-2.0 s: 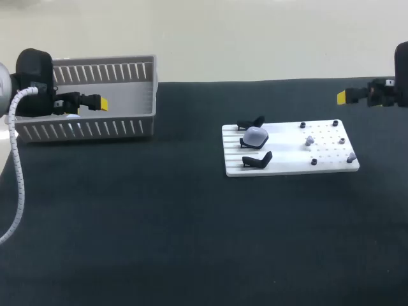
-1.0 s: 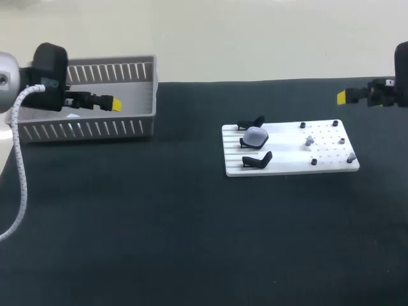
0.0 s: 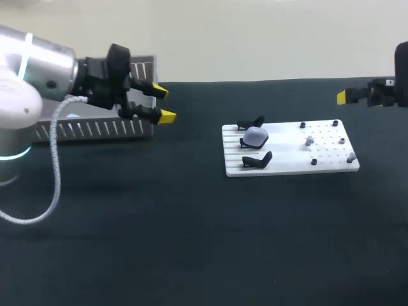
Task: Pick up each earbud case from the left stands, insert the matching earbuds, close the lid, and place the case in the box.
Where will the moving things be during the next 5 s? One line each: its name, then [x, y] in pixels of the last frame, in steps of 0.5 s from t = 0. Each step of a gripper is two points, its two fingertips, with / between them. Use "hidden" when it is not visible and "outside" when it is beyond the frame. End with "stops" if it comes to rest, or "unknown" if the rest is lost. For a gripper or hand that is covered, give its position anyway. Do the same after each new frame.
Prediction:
robot's left gripper: [164, 95]/[172, 118] [193, 105]/[197, 129] [210, 114]/[215, 137] [223, 116]/[227, 140] [233, 121]/[234, 141] [239, 127]/[240, 143] [242, 130]/[242, 141] [244, 133]/[244, 143] [247, 135]/[247, 145] [249, 131]/[249, 148] [251, 135]/[251, 147]

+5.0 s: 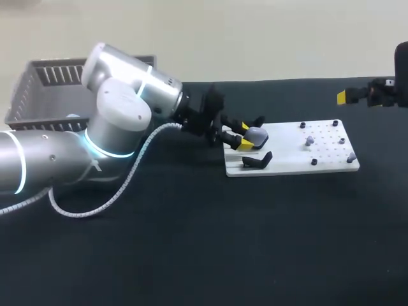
lavender earbud case: [256, 136] [254, 133] [249, 121] [244, 110] stops
robot's left gripper: [251, 135]/[251, 147] [253, 137]/[253, 145] [250, 131]/[250, 139] [243, 110]/[243, 117] [242, 105]/[241, 115] stops
robot's right gripper: [339, 102]/[368, 104] [339, 102]/[368, 104] [339, 102]/[368, 104] [339, 102]/[368, 104] [339, 102]/[368, 104] [339, 102]/[368, 104] [331, 100]/[359, 98] [302, 109]/[330, 103] [268, 114]/[300, 106] [251, 116]/[285, 106] [246, 115]/[281, 106]

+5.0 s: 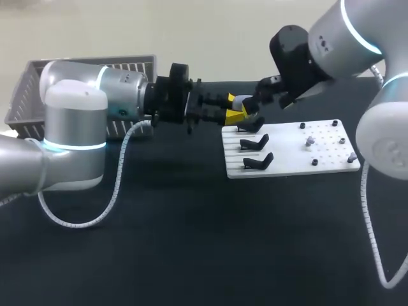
robot's right gripper: [247, 115]/[281, 106] [247, 112]/[281, 105] [251, 102]/[285, 96] [275, 109]/[314, 101] [314, 144]/[353, 137] [335, 166]/[369, 158] [347, 163]/[364, 158] [348, 161]/[364, 157] [347, 159]/[359, 156] [348, 160]/[358, 158] [349, 158]/[356, 156]

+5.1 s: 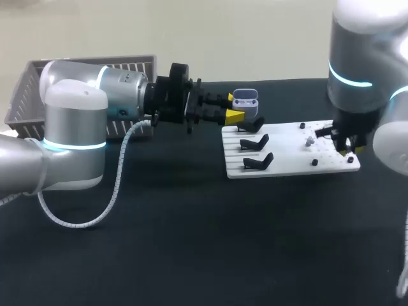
lavender earbud case: [245, 104] [245, 104] [245, 104] [248, 108] [251, 111] [252, 113] stops
lavender earbud: [349, 149] [326, 126] [291, 111] [287, 109] [283, 107] [275, 107] [266, 107] [259, 107] stops
robot's left gripper: [243, 105]/[242, 115] [243, 105]/[243, 115] [243, 105]/[243, 115] [243, 105]/[243, 115] [248, 113]/[247, 123] [251, 117]/[250, 128] stops
robot's right gripper: [345, 154]/[353, 152] [322, 131]/[330, 130] [286, 114]/[294, 112] [280, 110]/[289, 108] [277, 110]/[286, 109] [270, 107]/[278, 109] [256, 110]/[264, 112] [257, 111]/[266, 113] [259, 109]/[266, 112] [259, 110]/[265, 114] [255, 105]/[261, 109]

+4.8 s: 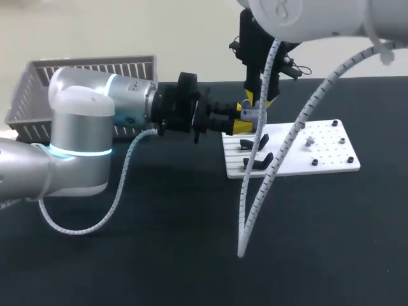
robot's right gripper: [257, 107]/[264, 110] [255, 107]/[261, 111] [257, 108]/[263, 112] [258, 110]/[264, 114] [250, 105]/[264, 113] [256, 109]/[299, 125] [294, 122]/[340, 140] [312, 123]/[354, 138] [305, 130]/[340, 138] [306, 139]/[324, 145] [306, 139]/[322, 146]

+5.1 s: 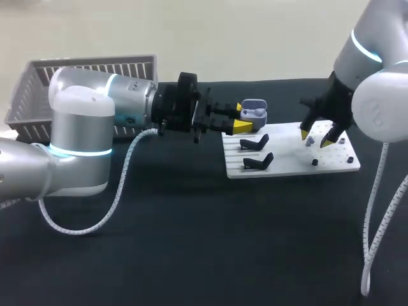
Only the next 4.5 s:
lavender earbud: [310, 140] [310, 140] [310, 141] [311, 141] [313, 132] [313, 114] [294, 101] [265, 102] [256, 104] [249, 108]
robot's right gripper: [305, 140]/[321, 146] [304, 140]/[319, 146] [307, 142]/[317, 146] [308, 144]/[315, 147] [309, 135]/[316, 139] [313, 114]/[320, 117] [290, 101]/[299, 102] [261, 102]/[270, 102] [250, 104]/[259, 102] [245, 110]/[253, 108]

